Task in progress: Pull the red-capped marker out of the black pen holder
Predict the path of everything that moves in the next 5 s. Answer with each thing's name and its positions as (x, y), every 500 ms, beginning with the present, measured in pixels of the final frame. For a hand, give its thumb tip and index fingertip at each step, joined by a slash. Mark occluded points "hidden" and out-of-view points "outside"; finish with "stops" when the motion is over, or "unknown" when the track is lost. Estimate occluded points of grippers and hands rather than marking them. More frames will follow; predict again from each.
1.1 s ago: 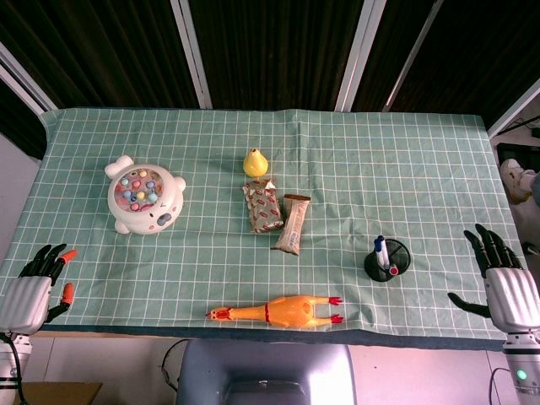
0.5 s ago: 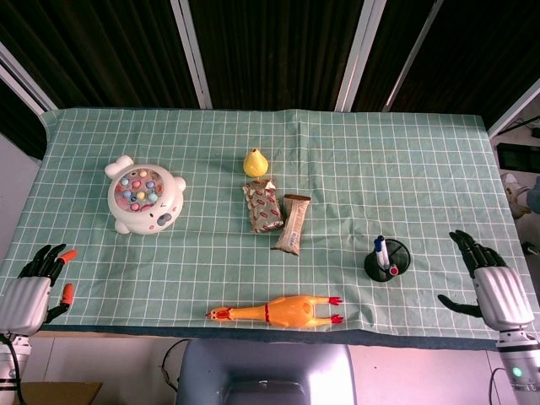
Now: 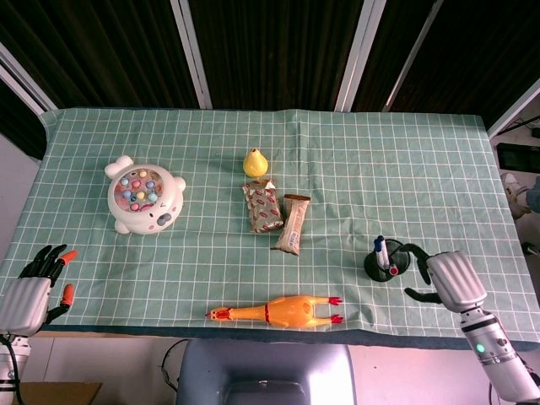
red-capped marker: (387, 270) (387, 270) (387, 270) (386, 270) (385, 268) (374, 257) (348, 235) (344, 231) (347, 231) (349, 231) (351, 231)
right robot hand: (405, 290)/(398, 249) (400, 287)/(398, 255) (397, 278)/(396, 259) (393, 275)/(392, 262) (391, 273)/(391, 260) (378, 263)/(378, 248) (348, 240)/(347, 226) (343, 234)/(338, 223) (379, 252)/(381, 224) (416, 270)/(424, 226) (452, 288)/(467, 228)

